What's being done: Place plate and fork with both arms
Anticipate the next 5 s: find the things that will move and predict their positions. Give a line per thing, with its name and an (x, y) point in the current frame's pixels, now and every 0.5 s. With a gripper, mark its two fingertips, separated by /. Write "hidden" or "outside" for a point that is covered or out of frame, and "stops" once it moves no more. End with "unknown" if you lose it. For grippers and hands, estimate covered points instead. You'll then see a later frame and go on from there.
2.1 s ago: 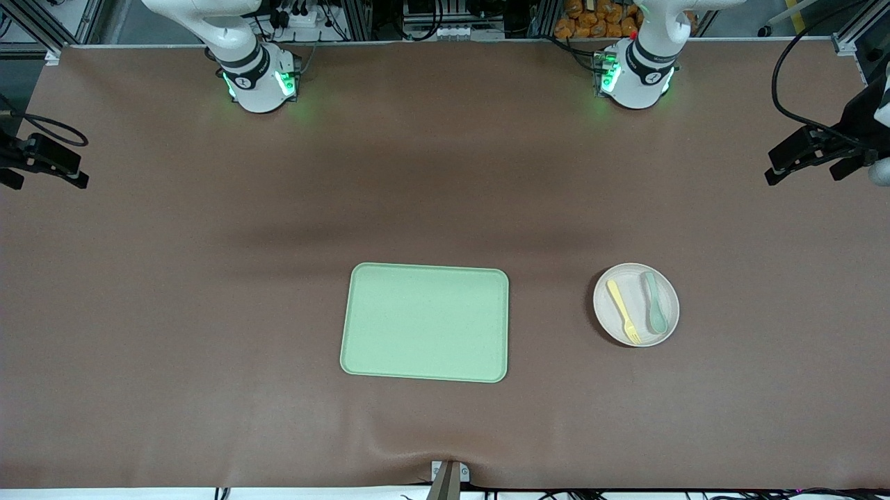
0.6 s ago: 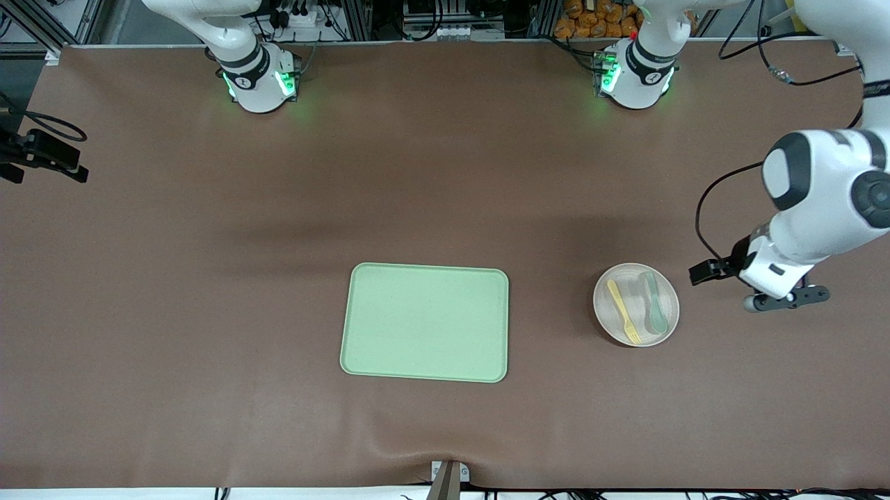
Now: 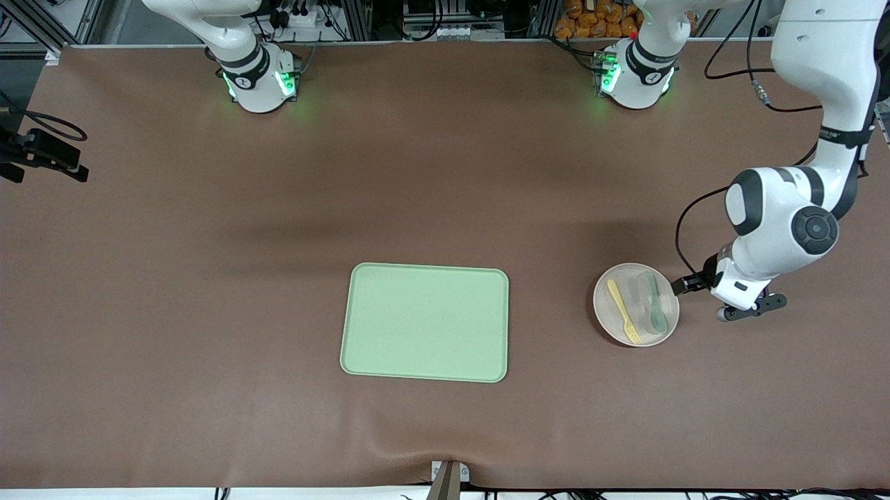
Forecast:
round beige plate: (636, 304) (636, 305) (638, 307) (623, 314) (580, 328) (532, 339) (472, 344) (446, 337) stops
yellow fork: (623, 311) (624, 312) (628, 314) (615, 321) (570, 337) (518, 350) (458, 353) (432, 343) stops
pale green spoon: (655, 303) (655, 303) (658, 304) (644, 308) (603, 321) (557, 332) (495, 338) (466, 332) stops
robot's left gripper: (676, 293)/(704, 285) (667, 300)/(687, 292) (665, 300)/(674, 296) (654, 302)/(659, 300) (616, 310)/(618, 309) (570, 320)/(572, 319) (500, 331)/(502, 330) (484, 325)/(486, 324) (480, 330)/(492, 327) (520, 334)/(559, 323) (676, 277)/(722, 264)
robot's right gripper: (24, 177)/(84, 176) (25, 176)/(85, 175) (26, 175)/(85, 175) (26, 175)/(86, 174) (28, 173)/(87, 172) (28, 172)/(88, 171) (28, 172)/(88, 171) (39, 175)/(98, 173) (110, 213)/(163, 205) (157, 225)/(208, 214) (207, 247)/(253, 233)

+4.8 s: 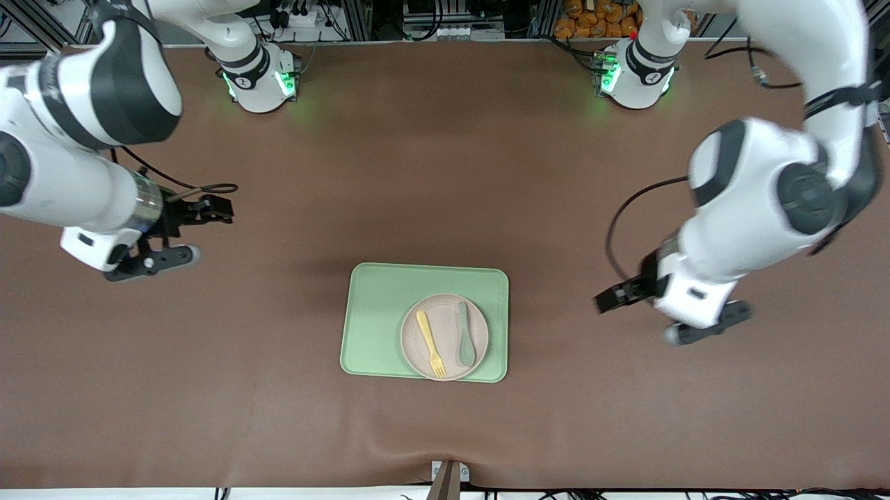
robot's left gripper: (601, 307)/(643, 291) (731, 253)/(779, 241) (750, 242)/(800, 229) (768, 233)/(819, 219) (766, 207)/(822, 198) (770, 197)/(827, 190) stops
robot's right gripper: (180, 231)/(228, 218) (249, 268)/(293, 251) (335, 302)/(373, 281) (371, 325)/(406, 304) (402, 328)/(434, 306) (410, 332)/(442, 310) (413, 336)/(444, 314) (413, 338)/(444, 317) (421, 335)/(452, 313) (422, 339)/(451, 315) (422, 343)/(450, 318)

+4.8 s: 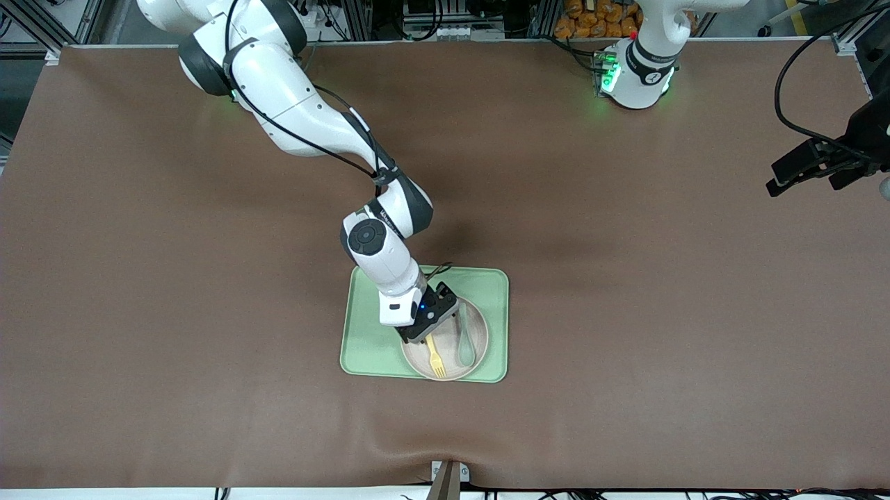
yellow fork: (430, 343) (435, 343) (440, 342) (442, 342) (423, 345) (403, 347) (381, 333) (369, 330) (365, 329) stops
robot's left gripper: (772, 192)/(829, 185) (771, 191)/(829, 184) (770, 191)/(827, 184) (770, 190)/(827, 183) (770, 189)/(827, 182) (770, 189)/(827, 182) (767, 185)/(824, 178) (767, 184)/(824, 177) (765, 182)/(822, 176) (773, 173)/(831, 166) (774, 173)/(831, 166)
robot's right gripper: (422, 341)/(451, 317) (420, 342)/(448, 317) (427, 340)/(443, 326) (433, 336)/(438, 332) (433, 339)/(438, 335) (395, 340)/(401, 337) (376, 319)/(382, 317) (365, 315)/(371, 315) (362, 317)/(368, 316) (363, 316)/(371, 316) (351, 306)/(384, 304)

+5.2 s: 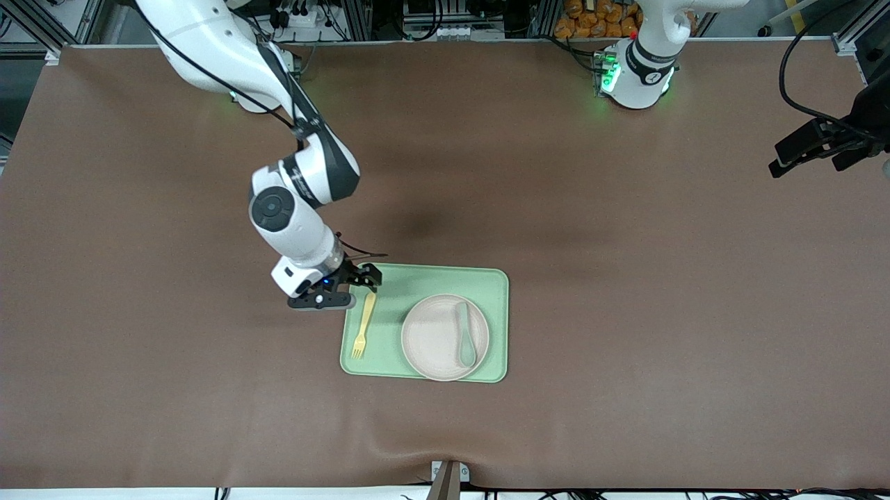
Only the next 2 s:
robot's right gripper: (336, 293)/(374, 290) (270, 268)/(313, 264) (194, 261)/(239, 254) (103, 225)/(153, 217) (36, 178)/(95, 172)

